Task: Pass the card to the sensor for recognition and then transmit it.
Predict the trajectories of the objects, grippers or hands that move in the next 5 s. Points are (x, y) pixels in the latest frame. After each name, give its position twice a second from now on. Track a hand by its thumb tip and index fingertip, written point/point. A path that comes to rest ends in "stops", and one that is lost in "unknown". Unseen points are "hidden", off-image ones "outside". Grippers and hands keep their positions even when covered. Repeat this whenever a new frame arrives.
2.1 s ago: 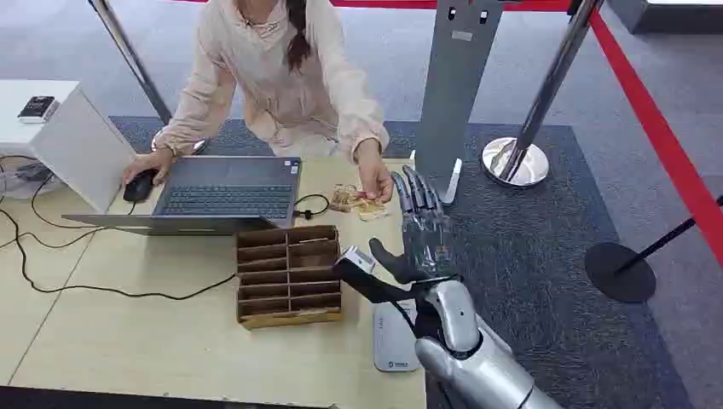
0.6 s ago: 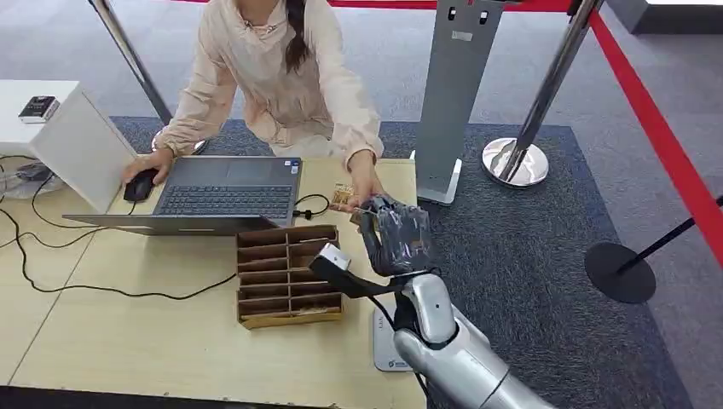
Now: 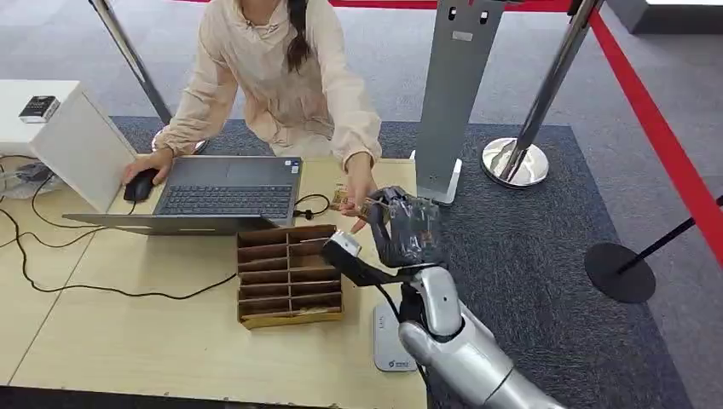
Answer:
yellow printed card: (371, 207) (411, 211) (437, 235) (438, 256) hidden hidden hidden (410, 303) hidden (390, 197) (373, 186)
robot hand: (373, 209)/(374, 199) (416, 214)/(416, 201) (440, 237)/(441, 224) (439, 256)/(442, 242) (425, 279)/(425, 266) (417, 293)/(413, 281) (414, 297)/(409, 286) (413, 299)/(407, 289) (417, 250)/(413, 238) (410, 197)/(410, 182) (395, 169)/(392, 154)
human hand on the right: (358, 208)/(347, 211) (306, 158)/(302, 162) (297, 152)/(298, 157) (297, 153)/(299, 158) (297, 153)/(299, 158) (297, 153)/(299, 158) (298, 153)/(300, 158) (298, 153)/(300, 158) (297, 147)/(295, 153) (359, 189)/(355, 198) (364, 188)/(358, 198)

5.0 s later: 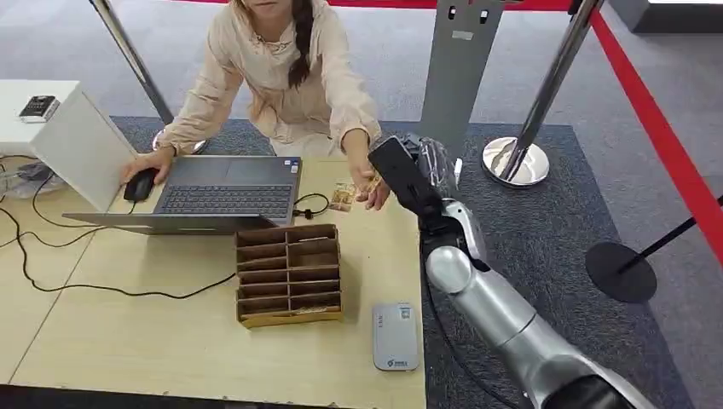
yellow printed card: (373, 186) (355, 184) (347, 193) stops
robot hand: (395, 169)/(392, 154) (376, 173)/(375, 159) (354, 179)/(394, 127) (375, 211)/(397, 136) (358, 246)/(374, 171) (340, 265)/(344, 189) (317, 288)/(309, 220) (304, 294)/(293, 241) (298, 298)/(287, 247) (296, 302)/(286, 252) (294, 305)/(287, 259)
human hand on the right: (364, 188)/(358, 198) (352, 179)/(345, 188) (354, 177)/(356, 186) (320, 152)/(322, 160) (282, 148)/(278, 155) stops

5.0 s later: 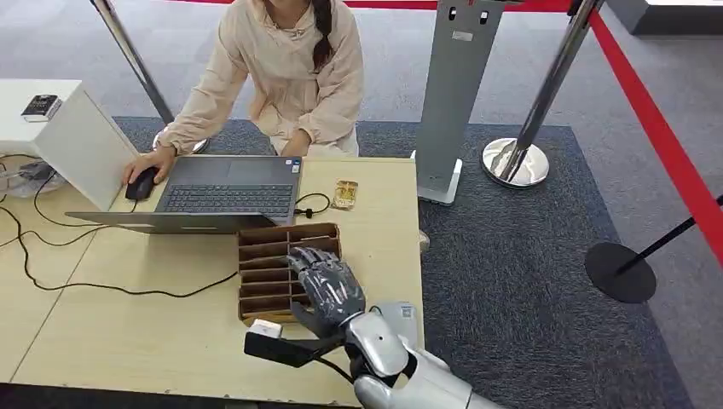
robot hand: (294, 305)/(287, 259) (300, 302)/(293, 257) (304, 301)/(298, 257) (308, 299)/(302, 258) (311, 298)/(306, 261) (313, 297)/(309, 262) (314, 295)/(309, 264) (314, 294)/(308, 264) (311, 289)/(304, 260) (311, 289)/(304, 260) (313, 293)/(306, 266)

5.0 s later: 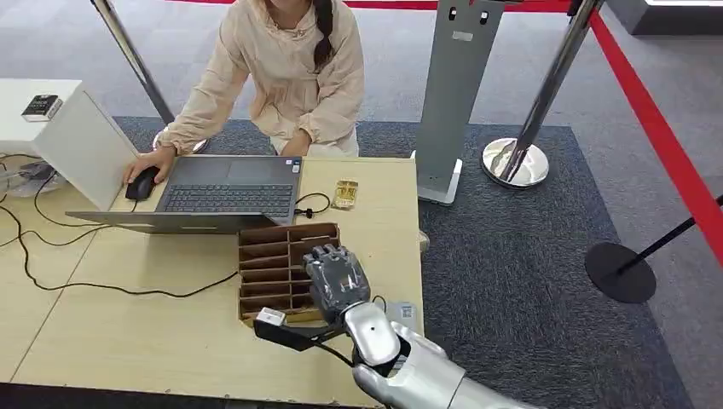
thin printed card: hidden hidden hidden hidden (310, 276) (303, 258) (310, 262) (314, 264) stops
robot hand: (313, 293)/(306, 266) (314, 294)/(308, 272) (315, 296)/(309, 278) (315, 295)/(310, 278) (315, 279)/(308, 260) (313, 258)/(304, 235) (316, 238)/(306, 205) (319, 235)/(309, 200) (325, 237)/(313, 192) (326, 241)/(317, 202) (319, 246)/(310, 219)

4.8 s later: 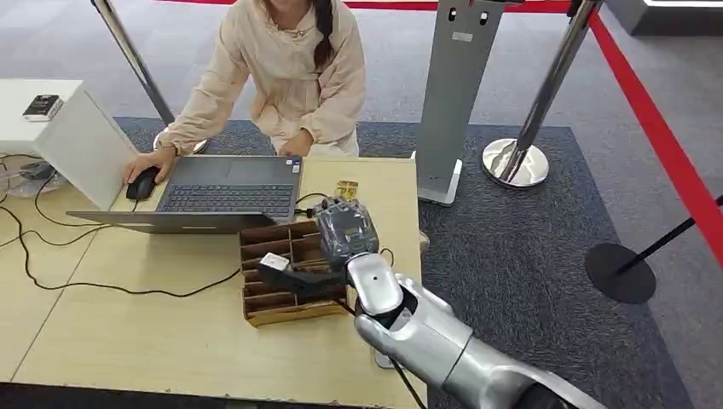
robot hand: (323, 244)/(315, 215) (313, 250)/(303, 226) (311, 249)/(301, 227) (310, 248)/(300, 228) (313, 247)/(305, 230) (316, 246)/(308, 230) (317, 245)/(311, 230) (322, 243)/(315, 230) stops

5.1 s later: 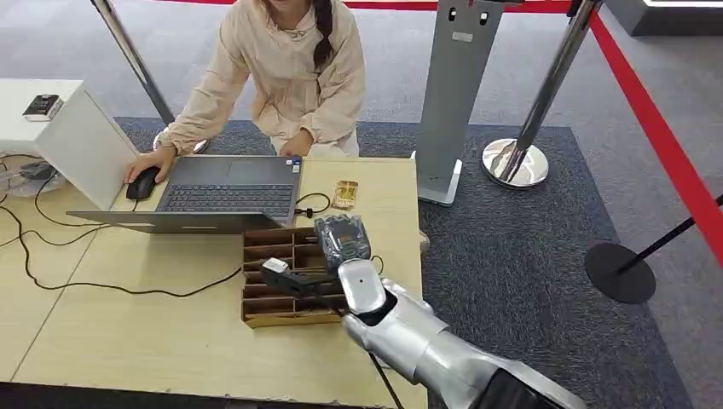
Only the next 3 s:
thin printed card: (320, 238) (320, 219) (321, 199) (325, 175) (330, 150) (328, 122) (319, 138)
robot hand: (325, 244)/(320, 234) (326, 226)/(321, 214) (326, 208)/(323, 194) (331, 184)/(327, 169) (336, 159)/(332, 142) (334, 151)/(332, 134) (331, 145)/(329, 128)
human hand on the right: (282, 148)/(279, 155) (300, 141)/(297, 149) (318, 135)/(315, 144) (330, 140)/(328, 150) (341, 149)/(339, 159) (336, 134)/(332, 146) (311, 134)/(300, 142)

